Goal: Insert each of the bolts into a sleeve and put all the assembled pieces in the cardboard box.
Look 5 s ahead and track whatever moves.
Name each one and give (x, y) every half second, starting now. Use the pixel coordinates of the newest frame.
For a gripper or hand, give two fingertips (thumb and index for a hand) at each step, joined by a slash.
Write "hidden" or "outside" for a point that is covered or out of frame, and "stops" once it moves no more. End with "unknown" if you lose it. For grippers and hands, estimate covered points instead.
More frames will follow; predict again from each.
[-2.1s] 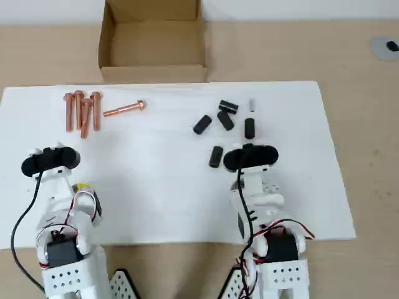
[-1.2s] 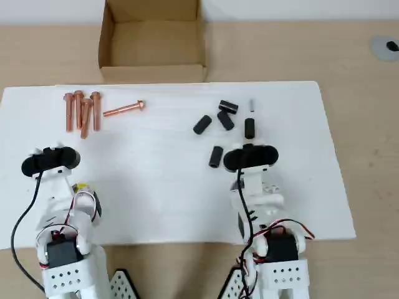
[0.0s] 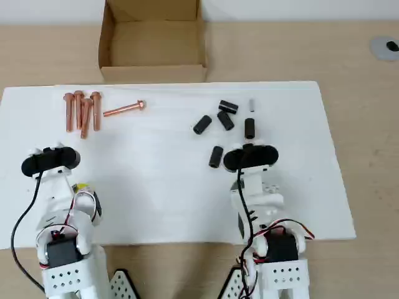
left gripper: (74, 186)/(80, 184) (74, 186)/(80, 184) (74, 186)/(80, 184) (74, 186)/(80, 184) (69, 173)/(76, 172) (63, 158)/(70, 156) (57, 143)/(64, 141) (54, 127)/(62, 125) (52, 112)/(62, 110) (52, 100)/(63, 97) (59, 101)/(70, 98)
right gripper: (244, 178)/(251, 177) (244, 178)/(251, 177) (244, 178)/(251, 177) (244, 178)/(251, 177) (246, 170)/(253, 169) (249, 160)/(256, 158) (252, 150)/(259, 148) (250, 142)/(257, 140) (247, 135)/(254, 133) (244, 129)/(251, 127) (244, 129)/(251, 127)

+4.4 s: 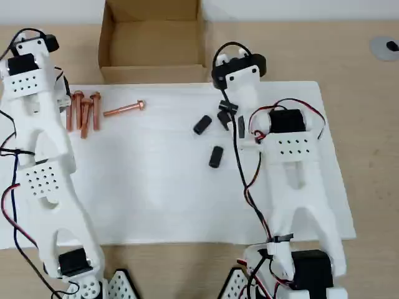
copper bolt: (69, 111) hidden hidden hidden hidden (62, 113) (63, 113) (67, 114) (66, 118) (66, 119) (60, 135)
left gripper: (51, 100)/(61, 97) (58, 101)/(69, 98) (65, 102)/(76, 98) (60, 101)/(72, 97) (56, 100)/(68, 95) (53, 100)/(66, 94) (57, 101)/(71, 95) (60, 102)/(71, 98) (57, 107)/(66, 103) (57, 108)/(65, 104) (51, 122)/(60, 117)
right gripper: (244, 129)/(251, 127) (244, 129)/(251, 127) (244, 129)/(251, 127) (244, 130)/(251, 128) (244, 131)/(250, 129) (243, 132)/(250, 130) (243, 132)/(250, 130) (243, 131)/(250, 130) (243, 131)/(250, 130) (234, 140)/(241, 138) (214, 152)/(226, 151)

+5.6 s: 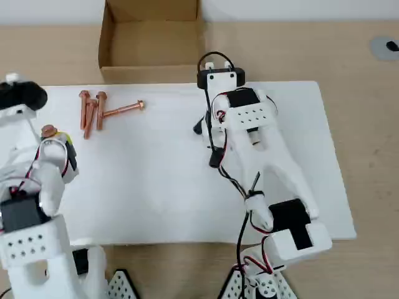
copper bolt: (52, 140) (52, 149) (52, 156) (52, 156) (52, 156) (52, 157) (51, 158) (47, 164) (48, 164) (50, 164) (66, 158)
black sleeve: (216, 157) (216, 157) (216, 157) (216, 157) (219, 158) (224, 153) (224, 140) hidden (208, 80) (193, 152) (173, 165)
left gripper: (46, 136)/(57, 133) (43, 145)/(55, 141) (42, 152)/(54, 146) (43, 154)/(54, 148) (43, 154)/(54, 148) (43, 154)/(54, 148) (41, 155)/(53, 150) (37, 160)/(48, 153) (35, 160)/(47, 153) (34, 160)/(47, 153) (50, 154)/(64, 148)
right gripper: (210, 144)/(230, 143) (209, 145)/(230, 145) (199, 149)/(223, 148) (202, 158)/(226, 156) (209, 158)/(228, 155) (218, 150)/(230, 149) (217, 128)/(229, 128) (209, 92)/(222, 88) (200, 94)/(213, 85) (190, 138)/(203, 129) (166, 170)/(179, 159)

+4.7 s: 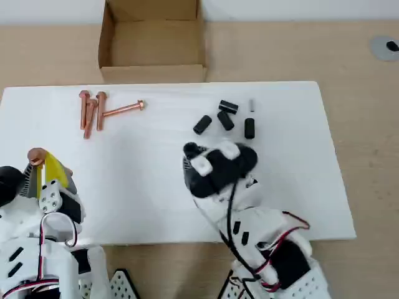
copper bolt: (52, 164) (76, 154) (94, 148) (113, 152) (113, 151) (113, 151) (113, 154) (111, 153) (123, 154) stops
copper bolt: (84, 109) (84, 109) (84, 109) (84, 109) (84, 109) (84, 109) (80, 110) (75, 112) (90, 139) hidden hidden
copper bolt: (89, 118) (89, 118) (89, 118) (89, 118) (89, 118) (89, 118) (87, 116) (81, 116) (94, 124) hidden hidden
copper bolt: (100, 110) (100, 110) (100, 110) (100, 110) (100, 110) (100, 110) (94, 111) (84, 112) (88, 120) hidden hidden
black sleeve: (193, 152) (160, 174) (143, 185) stops
left gripper: (34, 160)/(47, 153) (61, 151)/(75, 145) (77, 145)/(92, 138) (100, 147)/(114, 142) (99, 146)/(114, 142) (99, 146)/(114, 141) (100, 149)/(115, 145) (97, 148)/(112, 143) (109, 149)/(125, 144) stops
right gripper: (185, 157)/(199, 147) (153, 179)/(166, 168) (137, 189)/(148, 176) stops
human hand: outside outside outside outside outside (73, 118)/(107, 100) (76, 122)/(101, 103) (76, 124)/(89, 109) (91, 135)/(97, 119) (105, 145)/(125, 128) (113, 146)/(138, 131)

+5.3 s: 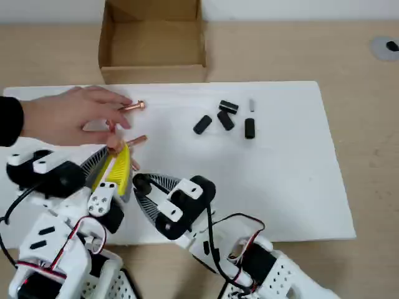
copper bolt: (123, 153) (125, 154) (126, 159) (125, 163) (123, 167) (122, 170) (124, 172) (130, 176) (140, 184) (168, 163) hidden
copper bolt: (128, 145) (124, 155) stops
copper bolt: (112, 134) (102, 139) stops
copper bolt: (125, 109) (118, 131) stops
black sleeve: (142, 184) (142, 184) (142, 184) (142, 184) (142, 184) (142, 185) (142, 185) (143, 185) (143, 186) (169, 163) hidden
left gripper: (110, 148)/(125, 144) (112, 149)/(128, 145) (113, 156)/(130, 151) (111, 160)/(129, 156) (109, 164)/(126, 159) (107, 167)/(125, 163) (110, 169)/(127, 166) (114, 171)/(134, 170) (118, 177)/(142, 179) (85, 165)/(110, 161) (68, 159)/(92, 152)
right gripper: (135, 188)/(147, 174) (135, 188)/(147, 174) (135, 189)/(147, 175) (135, 189)/(147, 175) (135, 188)/(147, 175) (135, 188)/(147, 175) (135, 189)/(147, 175) (135, 189)/(148, 175) (136, 189)/(148, 175) (161, 166)/(174, 153) (175, 132)/(187, 121)
human hand: (115, 138)/(128, 126) (107, 135)/(122, 117) outside outside outside outside outside outside outside outside outside

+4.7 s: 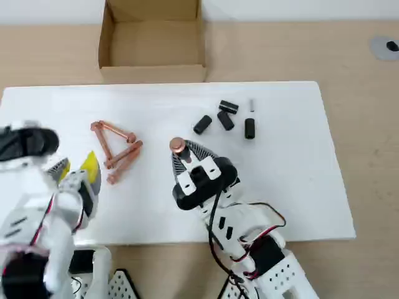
copper bolt: (181, 151) hidden hidden hidden hidden hidden hidden (190, 53) stops
black sleeve: (181, 151) hidden hidden hidden hidden hidden hidden (186, 61) stops
left gripper: (68, 159)/(92, 151) (68, 160)/(92, 153) (68, 160)/(92, 154) (68, 161)/(92, 155) (68, 161)/(92, 155) (67, 160)/(91, 154) (68, 149)/(91, 141) (83, 128)/(104, 130) (91, 134)/(104, 152) (92, 123)/(115, 119) (90, 120)/(109, 111)
right gripper: (173, 154)/(186, 141) (175, 117)/(188, 108) (177, 81)/(189, 74) (179, 53)/(190, 48) (180, 57)/(191, 52) (181, 59)/(194, 55) (183, 58)/(202, 52) (210, 59)/(229, 53) (263, 56)/(283, 49) (265, 93)/(284, 87) (264, 121)/(284, 115)

